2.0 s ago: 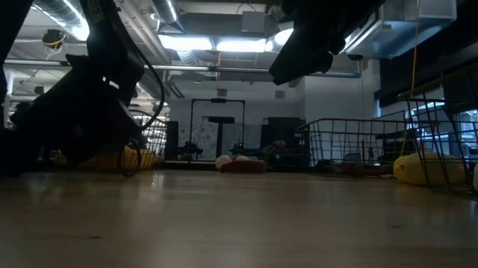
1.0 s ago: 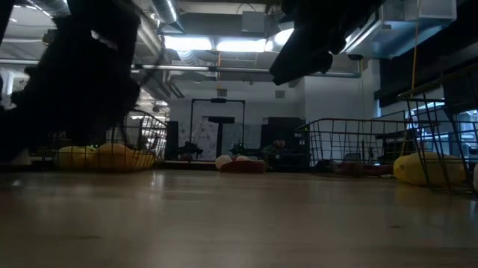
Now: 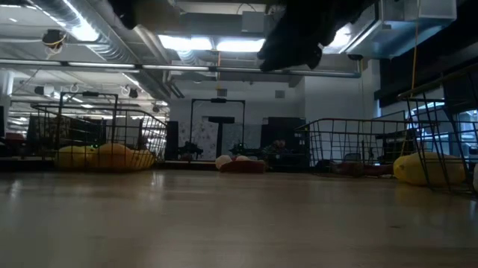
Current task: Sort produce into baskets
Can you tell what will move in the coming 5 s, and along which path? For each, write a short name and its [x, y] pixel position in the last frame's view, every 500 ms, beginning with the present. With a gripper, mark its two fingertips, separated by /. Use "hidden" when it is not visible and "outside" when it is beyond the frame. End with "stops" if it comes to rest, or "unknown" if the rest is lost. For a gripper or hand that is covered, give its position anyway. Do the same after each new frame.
white garlic bulb: [156, 13] [165, 10] [173, 8] [181, 5] [183, 6] [270, 10] [377, 14] [463, 18] hidden hidden hidden
robot's left gripper: [162, 13]/outside outside outside outside [193, 8]/outside [193, 11]/outside [196, 13]/outside [199, 18]/outside [203, 22]/outside stops
robot's right gripper: [260, 59]/[263, 72] [215, 32]/[217, 52] outside/[202, 24] [202, 16]/[202, 19] [203, 19]/[203, 20] [260, 31]/[260, 32] [368, 21]/[366, 23] outside outside outside outside

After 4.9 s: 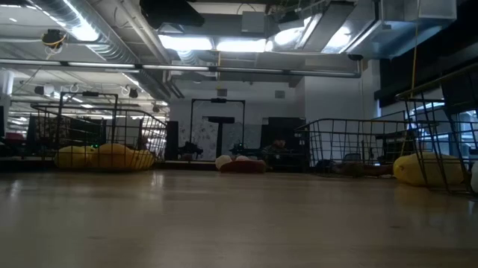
robot's left gripper: [203, 22]/outside [204, 21]/outside [204, 20]/outside [205, 21]/outside [207, 23]/outside [210, 30]/[211, 10] [210, 33]/[212, 14] [210, 33]/[211, 15] [209, 37]/[210, 20] stops
robot's right gripper: outside outside [355, 12]/[355, 27] [284, 54]/[293, 61] [259, 102]/[266, 96] [258, 142]/[263, 134] [249, 143]/[255, 138] [253, 160]/[259, 157] [253, 167]/[257, 164] [254, 167]/[257, 165] [257, 167]/[260, 166]

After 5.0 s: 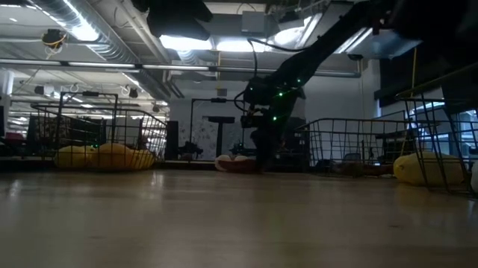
reddish sweet potato: [241, 166] [267, 142] [294, 117] [320, 93] [332, 127] [325, 136] [329, 148] [329, 159] [330, 165] [334, 167] [335, 168]
robot's left gripper: [209, 37]/[210, 19] [209, 37]/[210, 19] [209, 37]/[210, 19] [209, 37]/[210, 19] [209, 38]/[212, 22] [210, 44]/[213, 29] [214, 54]/[217, 41] [215, 54]/[217, 40] [215, 54]/[217, 40] [208, 29]/[208, 11] [168, 31]/[163, 15]
robot's right gripper: [257, 167]/[260, 166] [264, 125]/[267, 125] [300, 82]/[303, 82] [333, 92]/[337, 91] [343, 125]/[349, 125] [334, 137]/[341, 137] [335, 151]/[342, 152] [336, 154]/[344, 155] [332, 142]/[343, 144] [309, 93]/[319, 98] [265, 75]/[273, 83]

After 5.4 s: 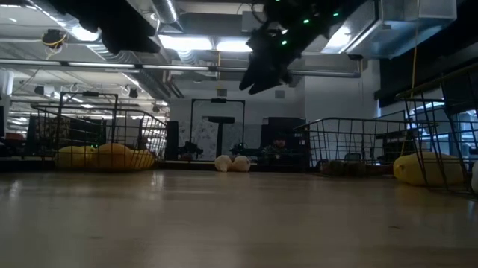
white garlic bulb: [240, 164] [240, 164] [239, 163] [236, 163] [236, 163] [234, 162] [232, 163] [230, 163] stops
white garlic bulb: [223, 163] [223, 163] [223, 163] [222, 162] [220, 162] [218, 162] [214, 163] [213, 163] [213, 163] [210, 163] [207, 162]
robot's left gripper: [160, 49]/[154, 34] [164, 55]/[161, 40] [166, 58]/[166, 45] stops
robot's right gripper: [241, 87]/[250, 92] [234, 119]/[244, 119] [239, 150]/[248, 151] [236, 156]/[246, 159] [237, 159]/[247, 165] [234, 157]/[243, 163] [238, 159]/[242, 161] [234, 148]/[236, 149] [221, 139]/[235, 144] [221, 152]/[235, 159] [218, 157]/[232, 164]

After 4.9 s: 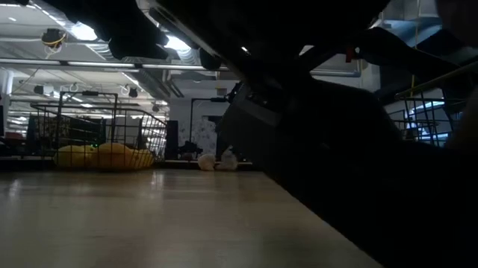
white garlic bulb: [228, 162] [225, 163] [229, 162] [225, 164] [237, 142] [255, 64] hidden hidden hidden hidden hidden
robot's right gripper: [218, 156]/[232, 163] [218, 156]/[226, 162] [220, 158]/[233, 167] [218, 157]/[227, 163] [229, 138]/[236, 142] [249, 61]/[255, 66] [287, 11]/[290, 18] outside outside/[459, 10] outside outside

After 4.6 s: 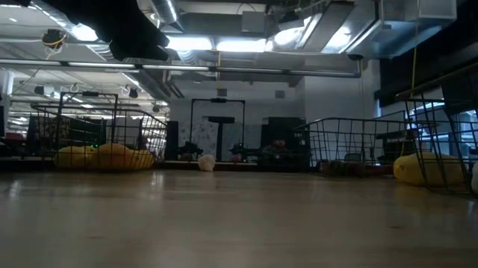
robot's left gripper: [169, 57]/[169, 44] [168, 58]/[170, 43] [168, 58]/[170, 43] [168, 59]/[170, 44] [177, 51]/[180, 35] [204, 66]/[215, 57] [213, 102]/[227, 99] [204, 134]/[219, 134] [207, 142]/[221, 144] [204, 159]/[219, 163] [201, 161]/[216, 165]
robot's right gripper: outside outside outside outside outside/[393, 14] [354, 45]/[362, 51] [356, 53]/[363, 57] [359, 63]/[366, 66] stops

